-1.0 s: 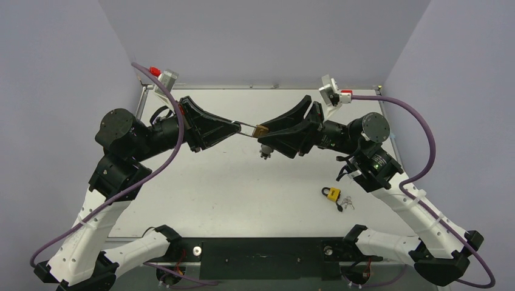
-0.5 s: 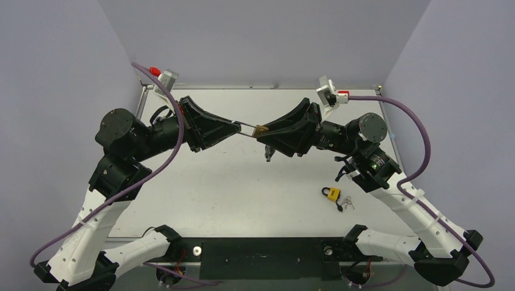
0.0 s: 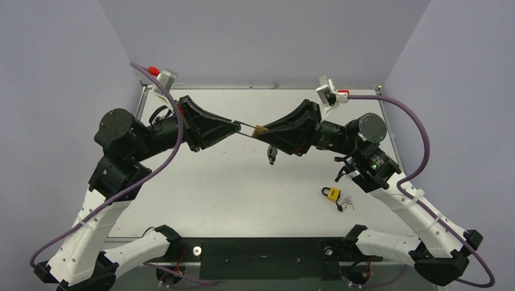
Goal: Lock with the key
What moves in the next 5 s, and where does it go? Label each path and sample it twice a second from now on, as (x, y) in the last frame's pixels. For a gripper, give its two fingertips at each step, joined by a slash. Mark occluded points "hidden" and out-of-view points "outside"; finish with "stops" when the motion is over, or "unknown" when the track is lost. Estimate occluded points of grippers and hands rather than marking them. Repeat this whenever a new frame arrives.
brass long-shackle padlock: (251, 129) (253, 136) (256, 141) (255, 146) (254, 148) (253, 149) (250, 149) (252, 147) (254, 145) stops
key with grey charm: (271, 150) (276, 156) (278, 158) (276, 165) (275, 165) (274, 167) (269, 166) (270, 163) (272, 161) stops
robot's left gripper: (240, 125)/(240, 125) (235, 129)/(236, 133) (237, 136)/(238, 141) (238, 138)/(239, 143) (239, 141)/(240, 142) (240, 143)/(240, 143) (239, 143)/(239, 143) (243, 142)/(243, 142) (248, 141)/(248, 141) (247, 135)/(247, 135) (249, 139)/(249, 139)
robot's right gripper: (257, 134)/(257, 132) (262, 141)/(262, 139) (264, 147)/(264, 145) (262, 151)/(262, 149) (261, 152)/(261, 150) (259, 154)/(259, 152) (255, 154)/(255, 153) (255, 151)/(255, 150) (257, 148)/(257, 147) (257, 143)/(257, 142) (258, 147)/(261, 139)

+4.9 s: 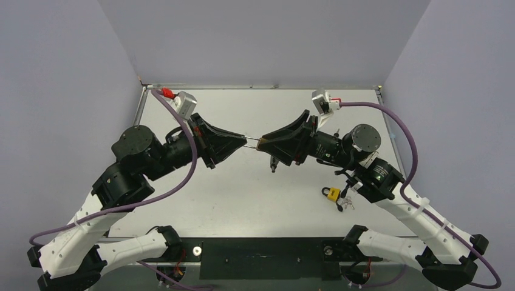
brass long-shackle padlock: (256, 144) (253, 141) (252, 138) (252, 136) (247, 131) (235, 127) (213, 163) (192, 185) (188, 190) stops
key with grey charm: (274, 160) (267, 156) (265, 151) (267, 151) (266, 151) (273, 157) (244, 169) (212, 185) (207, 187) (204, 184) (200, 179)
robot's left gripper: (248, 138)/(248, 138) (244, 133)/(244, 133) (242, 132)/(242, 132) (242, 129)/(242, 129) (238, 125)/(238, 125) (227, 118)/(227, 118) (205, 162)/(205, 162) (183, 183)/(183, 183) (173, 196)/(177, 190) (170, 167)/(177, 159) (206, 149)/(219, 145)
robot's right gripper: (259, 145)/(260, 140) (272, 150)/(278, 134) (274, 154)/(278, 138) (262, 154)/(265, 145) (265, 146)/(265, 146) (274, 155)/(274, 155) (244, 168)/(244, 168) (207, 179)/(207, 179) (201, 183)/(201, 183) (195, 188)/(209, 181) (226, 159)/(244, 155)

